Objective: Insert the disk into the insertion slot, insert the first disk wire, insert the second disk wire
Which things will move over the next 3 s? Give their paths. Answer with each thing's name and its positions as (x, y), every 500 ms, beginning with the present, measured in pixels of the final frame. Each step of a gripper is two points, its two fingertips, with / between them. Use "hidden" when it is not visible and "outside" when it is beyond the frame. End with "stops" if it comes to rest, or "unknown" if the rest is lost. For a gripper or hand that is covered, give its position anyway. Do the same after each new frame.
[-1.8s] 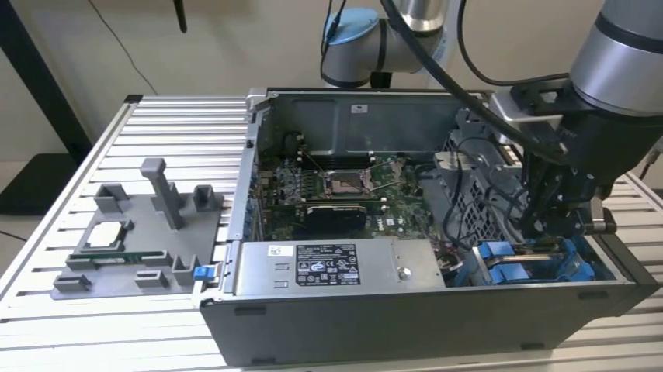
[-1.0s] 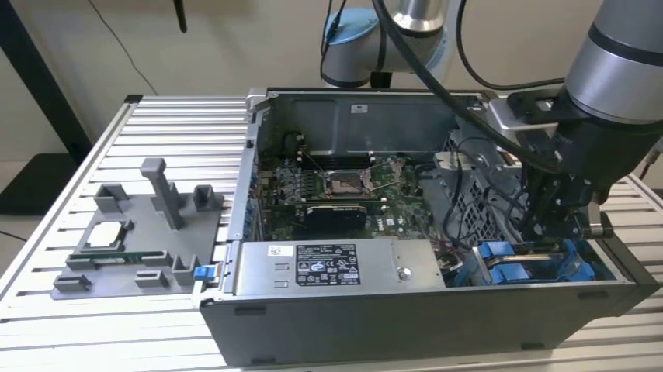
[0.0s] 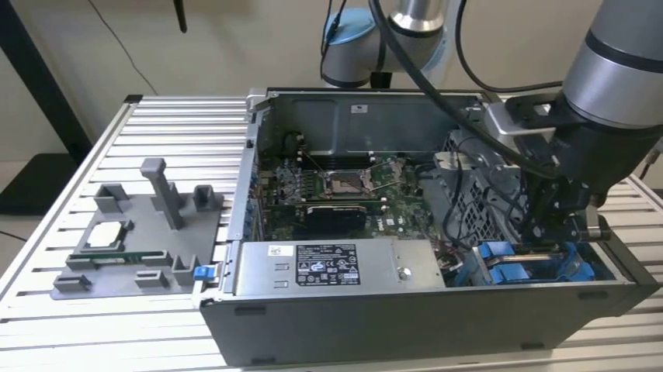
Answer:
gripper: (529, 235)/(529, 235) (529, 236)/(529, 236) (530, 236)/(530, 236) (529, 238)/(529, 238) (523, 223)/(537, 253) (521, 200)/(552, 263) (525, 193)/(557, 257)

